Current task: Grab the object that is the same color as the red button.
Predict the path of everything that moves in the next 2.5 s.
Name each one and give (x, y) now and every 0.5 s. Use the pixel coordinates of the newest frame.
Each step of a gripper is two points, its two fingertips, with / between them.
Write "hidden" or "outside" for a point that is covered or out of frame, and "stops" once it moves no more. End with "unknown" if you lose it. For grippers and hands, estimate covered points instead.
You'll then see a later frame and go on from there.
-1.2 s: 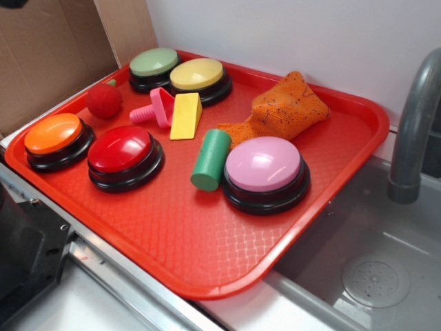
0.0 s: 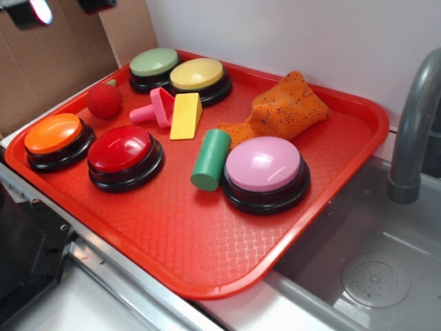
red plush apple: (104, 100) (104, 100) (104, 100) (102, 101) (102, 100) (97, 92)
robot's right gripper: (50, 27)/(101, 14) (84, 69)/(129, 52) (87, 87)/(130, 73) (84, 99)/(127, 86) (88, 106)/(126, 96) (91, 100)/(121, 92)

